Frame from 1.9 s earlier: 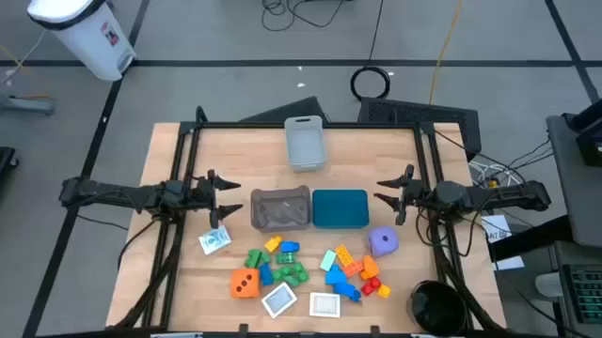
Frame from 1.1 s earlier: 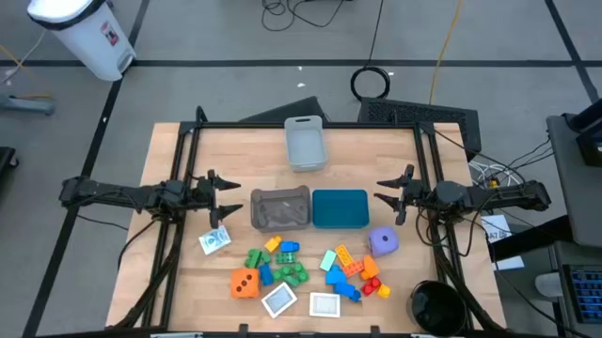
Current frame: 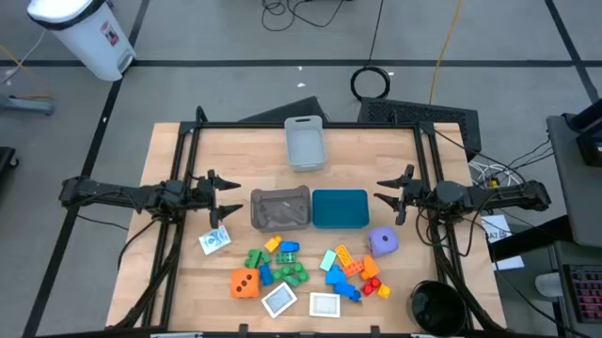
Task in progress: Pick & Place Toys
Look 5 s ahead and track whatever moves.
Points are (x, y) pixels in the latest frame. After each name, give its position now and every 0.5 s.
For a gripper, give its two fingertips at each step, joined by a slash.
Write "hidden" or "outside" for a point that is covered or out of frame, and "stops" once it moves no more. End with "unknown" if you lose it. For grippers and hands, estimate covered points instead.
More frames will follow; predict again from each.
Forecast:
robot's right gripper: (375, 193)/(377, 183) (375, 193)/(377, 183) (375, 193)/(377, 183) (375, 193)/(377, 184) (373, 193)/(374, 186) (394, 222)/(383, 203) (372, 265)/(361, 238) (379, 258)/(376, 234) (385, 251)/(383, 229) (387, 244)/(385, 225) (389, 239)/(389, 228)

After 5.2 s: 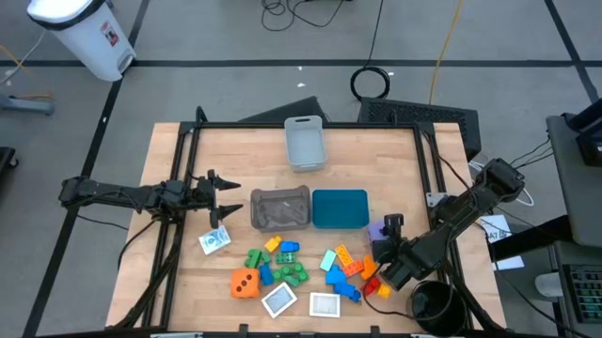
purple foam die: (381, 235) (382, 235) (378, 237) (378, 240) (373, 249) (348, 249) (334, 219) (344, 207) (345, 207) (347, 207) (352, 208)
robot's right gripper: (389, 240)/(389, 228) (385, 241)/(385, 231) (385, 240)/(385, 235) (387, 242)/(387, 239) (381, 247)/(381, 246) (356, 247)/(356, 246) (342, 216)/(342, 215) (357, 207)/(357, 207) (358, 209)/(358, 209) (334, 212)/(334, 212) (337, 208)/(337, 208)

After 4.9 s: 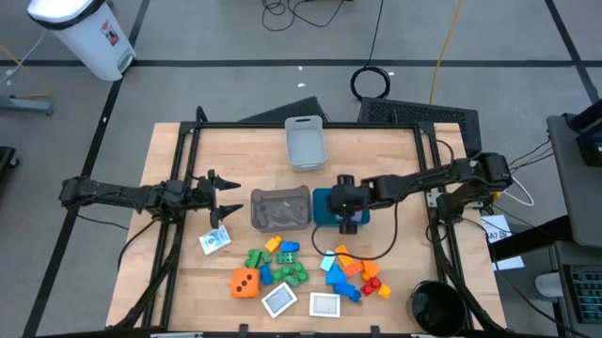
purple foam die: (350, 208) (361, 207) (369, 205) (369, 205) (366, 206) (361, 208) (360, 209) stops
teal tray: (341, 207) (348, 207) (357, 204) (357, 204) (353, 205) (348, 207) (347, 208) stops
robot's right gripper: (334, 208)/(334, 208) (347, 207)/(347, 207) (349, 202)/(349, 202) (388, 183)/(388, 183) (380, 191)/(380, 191) (380, 194)/(380, 194) (377, 211)/(377, 211) (382, 212)/(382, 212) (361, 208)/(361, 208) (352, 216)/(352, 216) (366, 213)/(366, 213)

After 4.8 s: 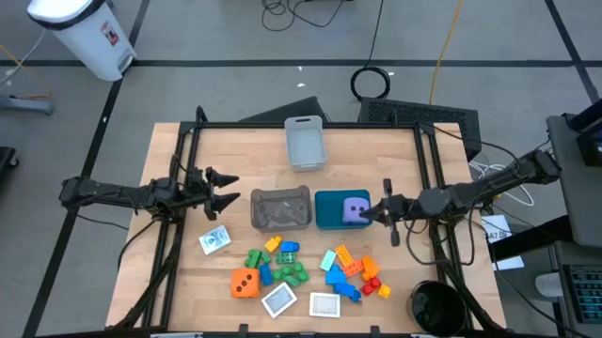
orange foam die: (245, 283) (245, 283) (245, 283) (245, 283) (245, 283) (245, 281) (243, 273) (240, 270) (241, 265) (243, 261) (244, 260)
green toy brick: (252, 258) (252, 258) (252, 258) (252, 258) (252, 258) (252, 258) (252, 253) (252, 250) (252, 247) stops
robot's left gripper: (240, 179)/(241, 194) (242, 188)/(238, 203) (249, 224)/(245, 248) (248, 276)/(250, 297) (242, 284)/(244, 298) (240, 281)/(244, 302) (235, 276)/(241, 300) (231, 261)/(236, 285) (234, 257)/(238, 279) (238, 256)/(241, 277) (240, 257)/(243, 270)
robot's right gripper: (360, 215)/(360, 215) (372, 212)/(372, 212) stops

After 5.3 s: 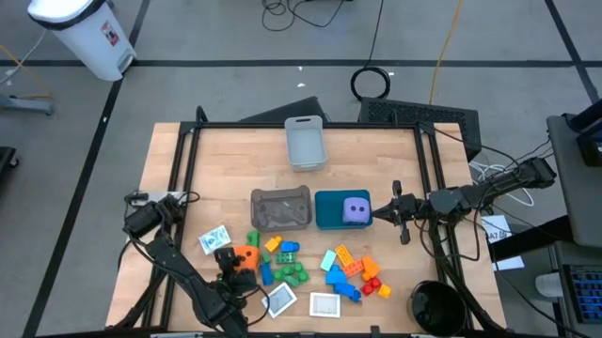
orange foam die: (245, 260) (247, 258) (248, 253) (282, 232) (311, 214) (322, 210) (331, 207) stops
robot's left gripper: (240, 257)/(243, 269) (240, 256)/(243, 264) (242, 251)/(245, 258) (274, 238)/(277, 245) (306, 206)/(308, 213) (326, 202)/(327, 209) (328, 205)/(328, 211) (327, 205)/(328, 211) (327, 197)/(329, 215) (329, 197)/(332, 219) (311, 188)/(317, 212)

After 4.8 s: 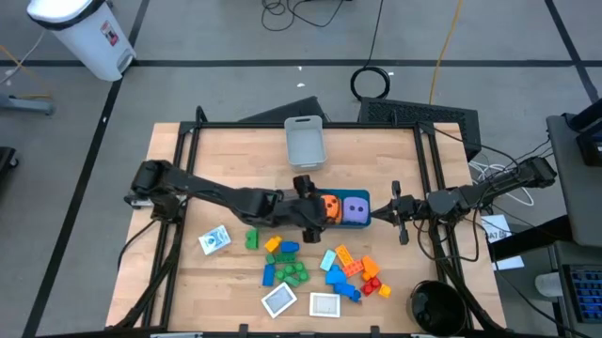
light blue card box: (214, 239) (214, 239) hidden hidden (214, 239) (214, 240) (215, 241) (215, 243) (218, 248) (225, 250) (224, 246)
robot's left gripper: (326, 191)/(331, 214) (288, 205)/(293, 229) (237, 225)/(247, 246) (217, 236)/(227, 255) (209, 228)/(222, 243) (212, 228)/(225, 244) (210, 229)/(222, 245) (208, 239)/(217, 255) (212, 244)/(222, 260) (215, 244)/(226, 260) (215, 239)/(228, 252)

